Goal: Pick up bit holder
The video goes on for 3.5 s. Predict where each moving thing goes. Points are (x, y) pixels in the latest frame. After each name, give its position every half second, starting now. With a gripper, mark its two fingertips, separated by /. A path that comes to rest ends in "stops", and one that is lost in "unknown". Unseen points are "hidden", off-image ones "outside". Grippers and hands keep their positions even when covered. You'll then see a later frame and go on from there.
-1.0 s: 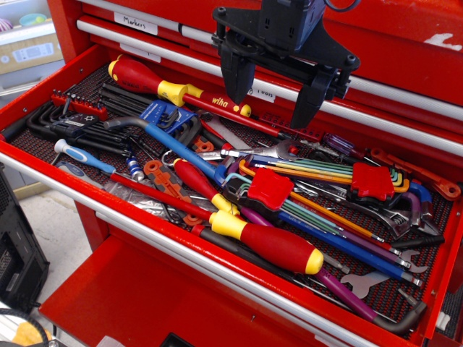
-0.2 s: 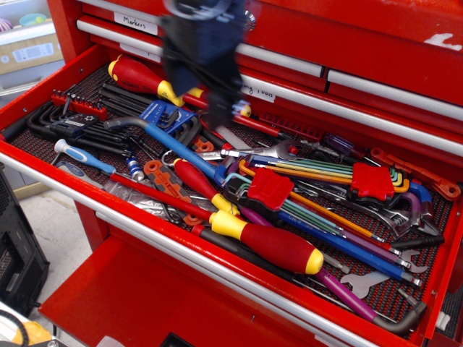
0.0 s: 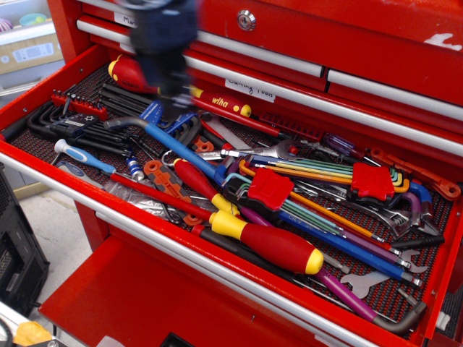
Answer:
black torx key set: (77, 130) (77, 130) (77, 130) (77, 130) (77, 130) (75, 132) (72, 135) (69, 137)
black robot gripper: (153, 87)/(171, 121) (114, 69)/(115, 96) (108, 64)/(95, 95) (111, 79)/(98, 105) (113, 93)/(102, 116) (110, 99)/(100, 117) (103, 100)/(96, 112) (97, 100)/(93, 108)

